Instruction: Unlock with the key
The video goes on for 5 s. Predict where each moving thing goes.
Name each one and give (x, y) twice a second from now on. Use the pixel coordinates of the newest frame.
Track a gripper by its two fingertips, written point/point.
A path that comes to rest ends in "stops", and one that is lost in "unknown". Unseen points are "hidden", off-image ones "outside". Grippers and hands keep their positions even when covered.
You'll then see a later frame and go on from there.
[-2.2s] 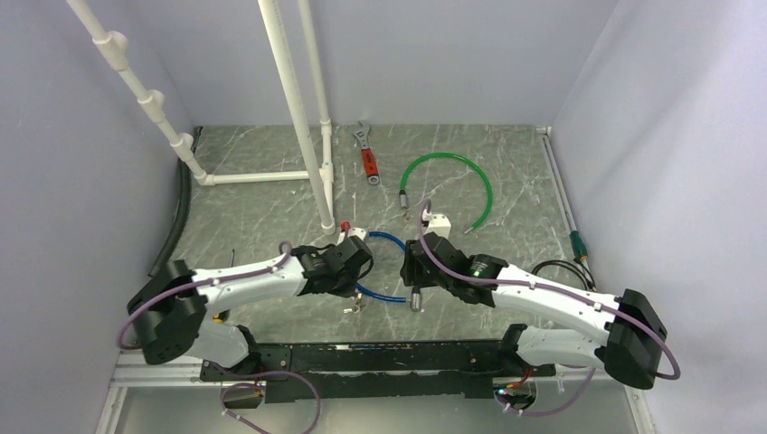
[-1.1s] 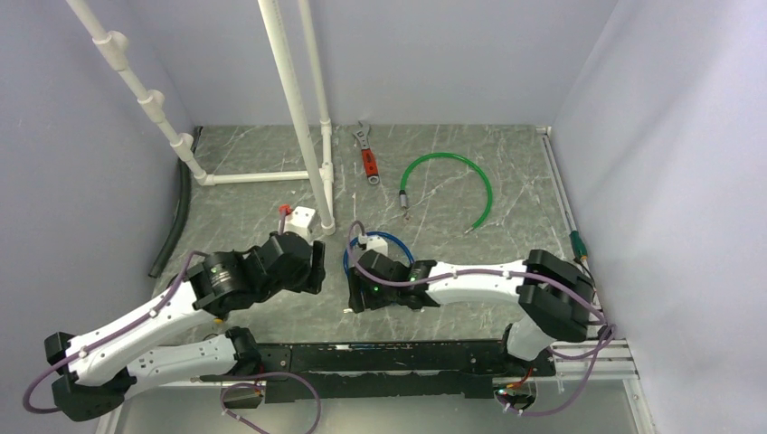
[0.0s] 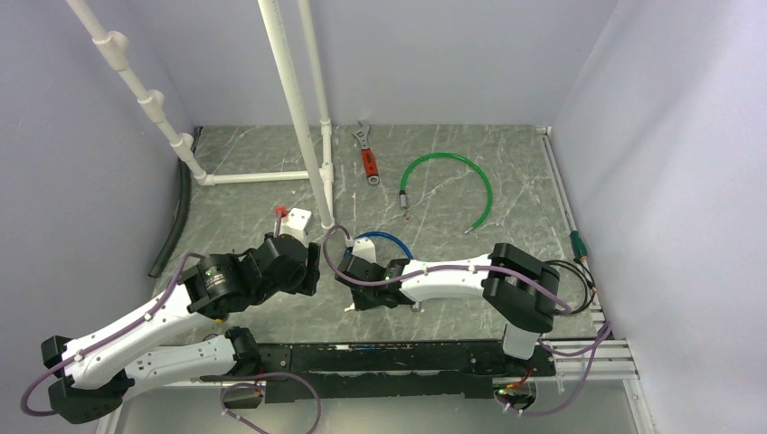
small silver keys: (355, 306) (358, 303) (374, 286) (376, 275) (377, 271) (377, 272) (376, 272) (377, 271) (389, 269) (388, 271) (382, 269)
robot's left gripper: (293, 268)/(318, 274) (293, 268)/(317, 274) (312, 277)/(333, 283) (347, 280)/(360, 291) (362, 271)/(369, 285) (369, 267)/(376, 282) (373, 270)/(377, 279) (371, 270)/(371, 270) (391, 266)/(391, 266) (391, 265)/(391, 265) (381, 259)/(381, 259)
robot's right gripper: (357, 302)/(359, 301) (358, 299)/(359, 298) (369, 275)/(370, 275) (377, 261)/(378, 261) (380, 262)/(380, 262) (379, 263)/(379, 263) (378, 263)/(379, 263) (373, 264)/(382, 261) (392, 258)/(411, 248) (394, 263)/(407, 254) (381, 258)/(394, 247)

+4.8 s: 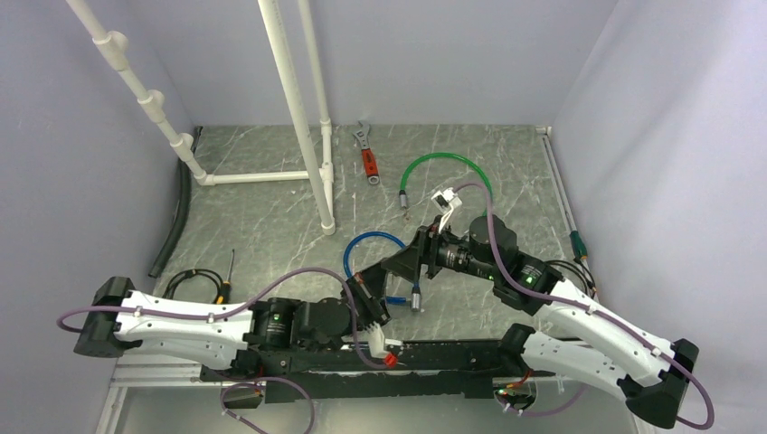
small silver keys: (385, 272) (378, 263) (378, 268) (378, 270) (388, 270) (405, 265) (434, 261) (445, 264) (447, 265) (451, 267) (455, 270)
robot's left gripper: (388, 261)/(388, 261) (373, 255)/(373, 255) (371, 254)/(371, 254) (370, 253)/(370, 253) (366, 250)/(354, 266) (358, 255)/(360, 295) (363, 270)/(378, 304) (391, 287)/(397, 316) (397, 288)/(399, 312) (406, 292)/(406, 310) (411, 294)/(411, 305)
robot's right gripper: (383, 262)/(397, 253) (375, 259)/(380, 250) (372, 267)/(374, 261) (373, 265)/(373, 265) (381, 264)/(381, 264) (397, 261)/(398, 261) (438, 254)/(439, 255) (447, 256)/(448, 256) (450, 258)/(451, 258) (452, 259)/(454, 259) (457, 262)/(458, 262)

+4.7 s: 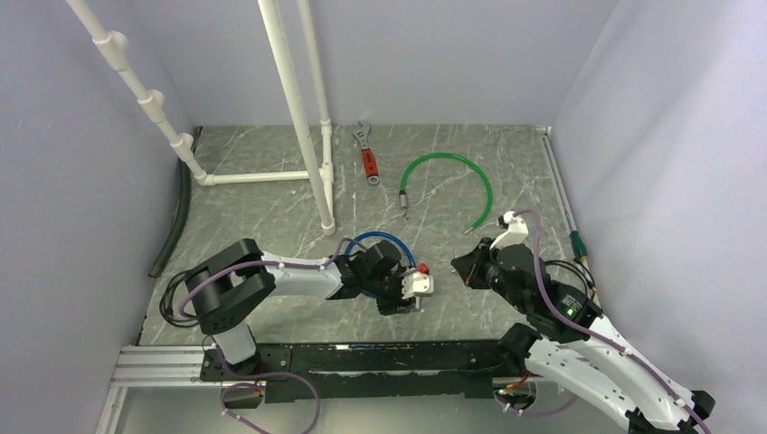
blue cable lock: (382, 270) (385, 267) (371, 268) (348, 272) (331, 277) (328, 278) stops
small silver keys: (453, 269) (457, 272) (451, 277) (425, 290) (393, 298) (382, 307) (380, 305) (377, 302) stops
robot's left gripper: (407, 295)/(407, 311) (413, 298)/(413, 298) (406, 293)/(406, 293) (390, 282)/(390, 282) (366, 282)/(366, 282) (362, 282)/(362, 282) stops
robot's right gripper: (455, 261)/(456, 261) (458, 262)/(459, 263) (457, 267)/(458, 267) (423, 280)/(424, 280) (393, 292)/(393, 292) (380, 301)/(381, 302) (377, 300)/(378, 300) (376, 298)/(377, 298) stops

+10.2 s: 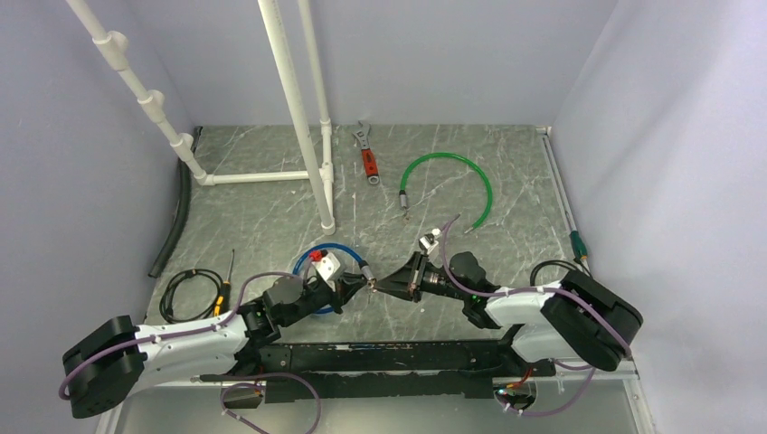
blue cable lock: (333, 279) (331, 268) (328, 261) (324, 258) (313, 275) (314, 279) (323, 283) (324, 283) (323, 283) (320, 289) (324, 315)
small silver keys: (373, 291) (363, 274) (352, 261) (345, 252) (360, 263) (362, 271) (366, 287) (366, 288) hidden hidden hidden
robot's left gripper: (367, 280)/(367, 280) (363, 265)/(363, 265) (355, 251)/(355, 251) (349, 248)/(349, 248) (346, 266)/(346, 266) (348, 273)/(348, 273) (355, 283)/(355, 283) (357, 283)/(357, 283) (358, 283)/(358, 283) (342, 273)/(362, 292) (330, 272)/(350, 279)
robot's right gripper: (373, 285)/(373, 285) (365, 270)/(365, 271) (350, 255)/(349, 256) (342, 251)/(342, 251) (361, 258)/(361, 258) (362, 265)/(363, 266) (371, 262)/(389, 261) (361, 280)/(378, 277) (354, 283)/(365, 280) (359, 284)/(363, 283) (363, 279)/(368, 278)

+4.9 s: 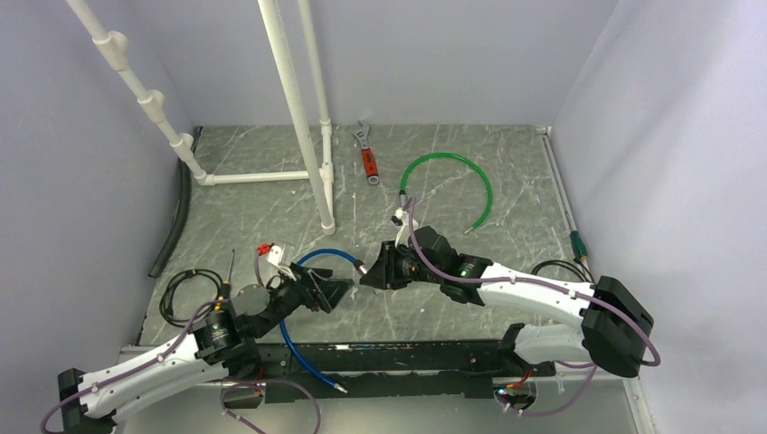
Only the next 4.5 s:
blue cable lock: (321, 315) (343, 314) (357, 302) (365, 296) (372, 280) (367, 276) (376, 272) (380, 272) stops
robot's left gripper: (332, 271)/(352, 280) (305, 273)/(333, 273) (303, 289)/(329, 289) (314, 304)/(321, 305) (322, 283)/(322, 283) (311, 257)/(311, 257) (324, 260)/(324, 260) (318, 239)/(348, 248) (294, 231)/(331, 239) (240, 242)/(280, 246)
robot's right gripper: (362, 280)/(367, 279) (386, 265)/(392, 264) (409, 242)/(416, 243) (418, 240)/(425, 241) (424, 242)/(432, 243) (425, 270)/(432, 272) (430, 277)/(436, 280) (428, 266)/(457, 278) (430, 235)/(463, 238) (433, 231)/(463, 230)

